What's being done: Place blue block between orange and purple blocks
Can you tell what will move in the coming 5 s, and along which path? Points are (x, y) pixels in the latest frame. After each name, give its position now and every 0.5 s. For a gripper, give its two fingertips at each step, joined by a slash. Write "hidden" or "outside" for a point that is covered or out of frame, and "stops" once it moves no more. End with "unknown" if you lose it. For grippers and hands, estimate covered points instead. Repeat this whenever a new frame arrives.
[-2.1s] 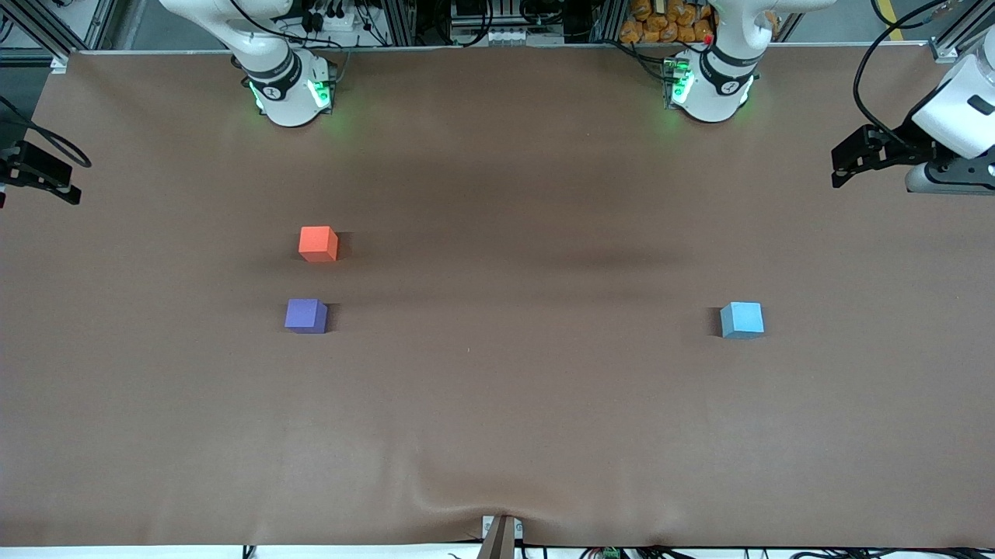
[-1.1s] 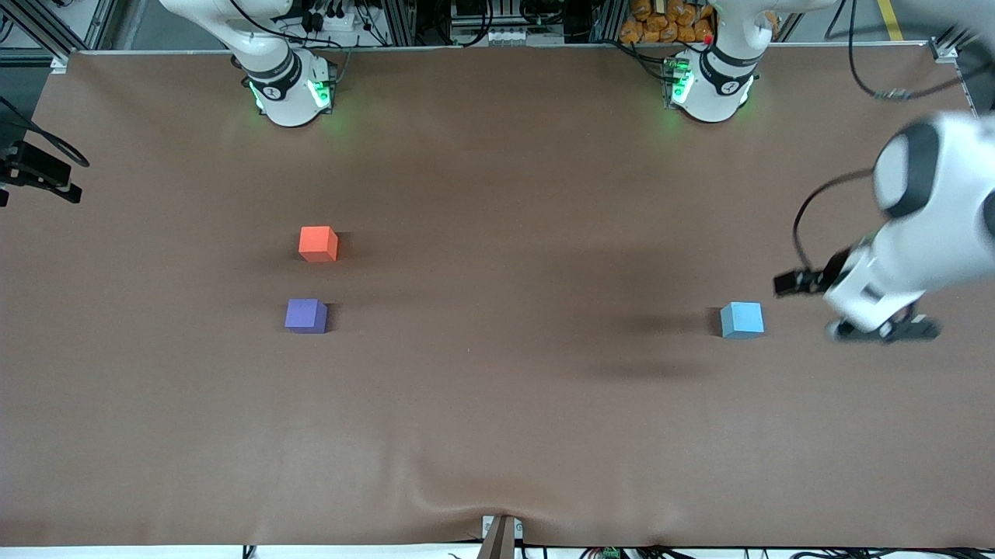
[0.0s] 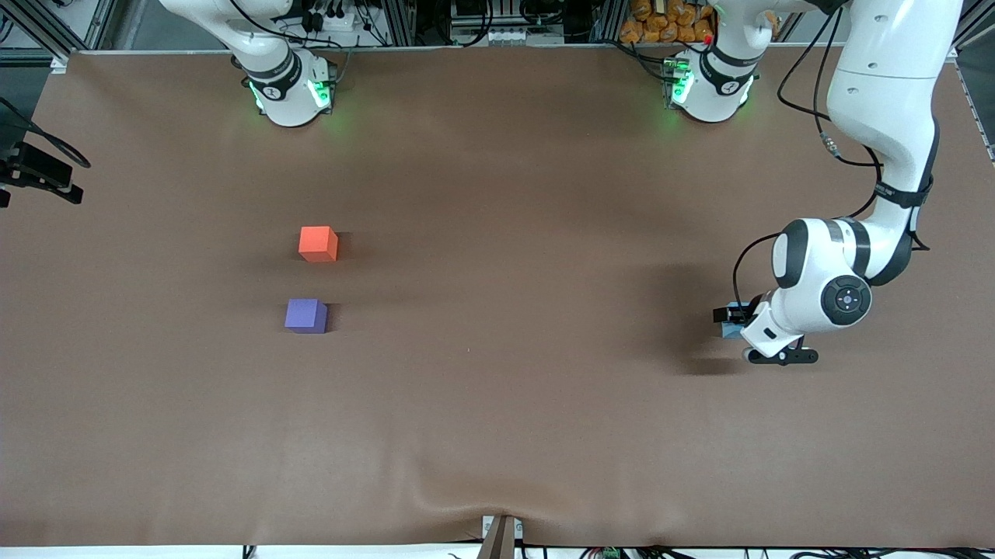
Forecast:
light blue block: (742, 320) (730, 320) (713, 321) (650, 306) hidden (485, 262) stops
robot's left gripper: (721, 317)/(761, 316) (728, 321)/(753, 321) (711, 322)/(738, 324) (598, 283)/(626, 285) (489, 251)/(515, 252) (467, 249)/(490, 251) (465, 254)/(497, 257) (442, 254)/(486, 259) (531, 271)/(585, 271) (715, 284)/(774, 284) (830, 250)/(892, 250)
robot's right gripper: (11, 201)/(79, 198) (11, 201)/(79, 198) (11, 202)/(79, 198) (12, 202)/(79, 199) (12, 202)/(80, 199) (12, 203)/(80, 200) (14, 204)/(81, 200) (25, 210)/(90, 206) (98, 229)/(155, 222) (228, 221)/(283, 224) (377, 245)/(426, 245)

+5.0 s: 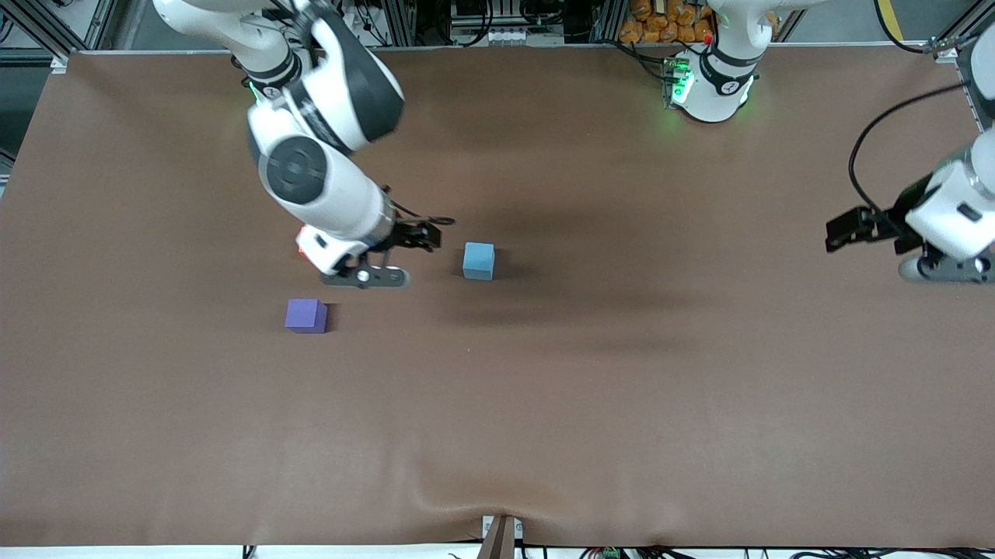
light blue block: (479, 261) (479, 261) (479, 261) (479, 261) (479, 261) (477, 262) (434, 268) (358, 276) (300, 277) stops
robot's left gripper: (830, 249)/(892, 250) (827, 195)/(893, 200) (852, 159)/(922, 165) (812, 175)/(879, 183) (822, 186)/(888, 191) (821, 185)/(888, 190) (813, 189)/(879, 195) stops
robot's right gripper: (378, 245)/(427, 246) (428, 259)/(473, 256) (441, 257)/(483, 254) (455, 259)/(495, 259) (468, 259)/(494, 259) (468, 260)/(489, 260) (425, 255)/(449, 259) (339, 270)/(364, 274) (285, 271)/(308, 272) stops

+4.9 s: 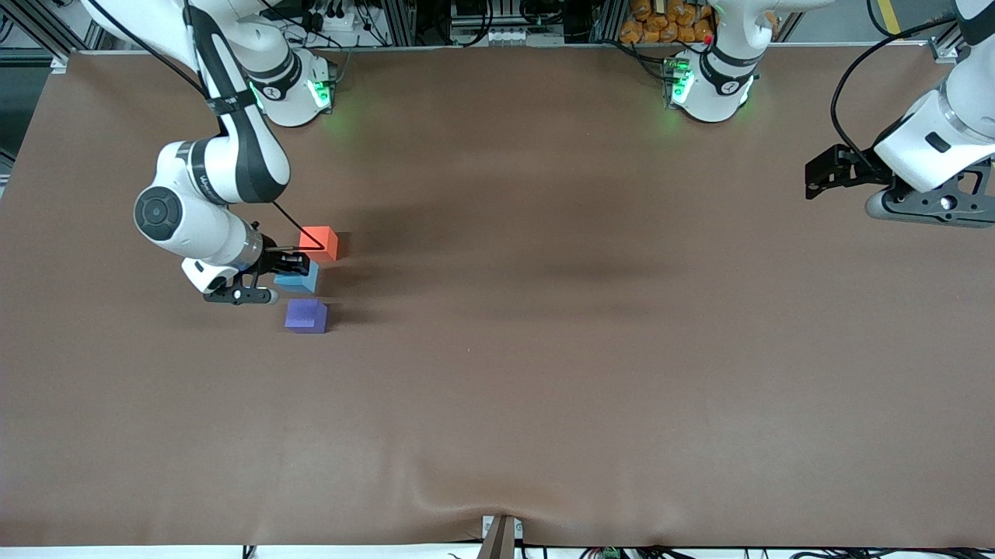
robot's right gripper: (282, 271)/(304, 271) (288, 272)/(310, 272) (295, 275)/(316, 275) (300, 275)/(321, 275) (294, 275)/(324, 275) (278, 271)/(320, 270) (189, 284)/(236, 285) (51, 273)/(105, 267) outside/(61, 227) outside/(58, 209) (1, 196)/(69, 198)

